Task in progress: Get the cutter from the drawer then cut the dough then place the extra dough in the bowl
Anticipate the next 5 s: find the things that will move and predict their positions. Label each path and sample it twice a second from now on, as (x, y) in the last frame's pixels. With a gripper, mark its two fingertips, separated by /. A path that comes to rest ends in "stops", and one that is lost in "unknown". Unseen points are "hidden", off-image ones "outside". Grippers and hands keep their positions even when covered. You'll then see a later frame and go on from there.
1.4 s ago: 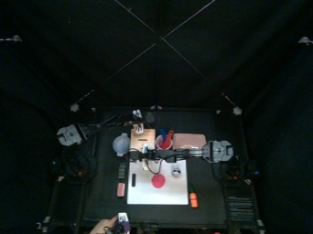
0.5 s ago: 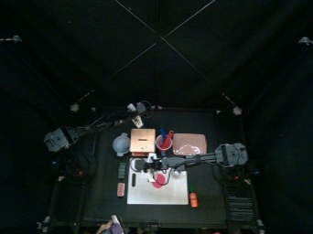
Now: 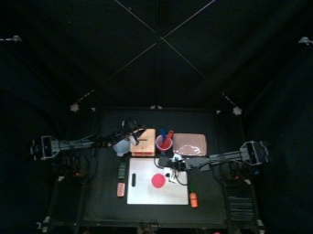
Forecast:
round metal cutter: (176, 172) (175, 172) (175, 172) (169, 175) (160, 179) (158, 180) stops
left gripper: (146, 129)/(146, 130) (145, 138)/(145, 139) (144, 146)/(144, 148) (143, 152)/(143, 153) (140, 152)/(140, 154) (139, 152)/(139, 153) (138, 152)/(138, 153) (138, 152)/(138, 153) (138, 152)/(138, 153) (140, 153)/(140, 154) (146, 160)/(146, 164)
right gripper: (171, 165)/(170, 177) (172, 167)/(171, 176) (173, 169)/(173, 174) (169, 172)/(168, 176) (160, 177)/(160, 180) (158, 178)/(158, 181) (158, 178)/(158, 181) (158, 178)/(158, 181) (157, 176)/(158, 183) (159, 173)/(159, 183) (164, 171)/(165, 182)

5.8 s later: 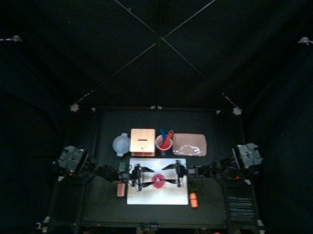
left gripper: (155, 172)/(154, 182) (154, 173)/(154, 183) (155, 175)/(155, 185) (156, 177)/(156, 186) stops
right gripper: (162, 170)/(163, 180) (161, 174)/(162, 186) (161, 175)/(161, 186) (159, 175)/(160, 186) (159, 177)/(159, 184) stops

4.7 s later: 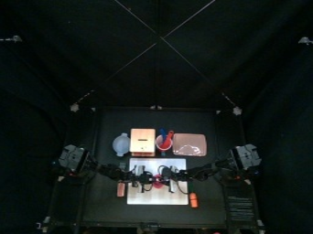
right gripper: (159, 178)/(159, 182) (159, 178)/(159, 182) (159, 178)/(159, 182) (159, 179)/(159, 182) (159, 179)/(159, 182) (159, 179)/(159, 182) (159, 179)/(159, 183) (159, 180)/(159, 183) (159, 180)/(159, 184) (159, 180)/(160, 186) (160, 180)/(160, 189)

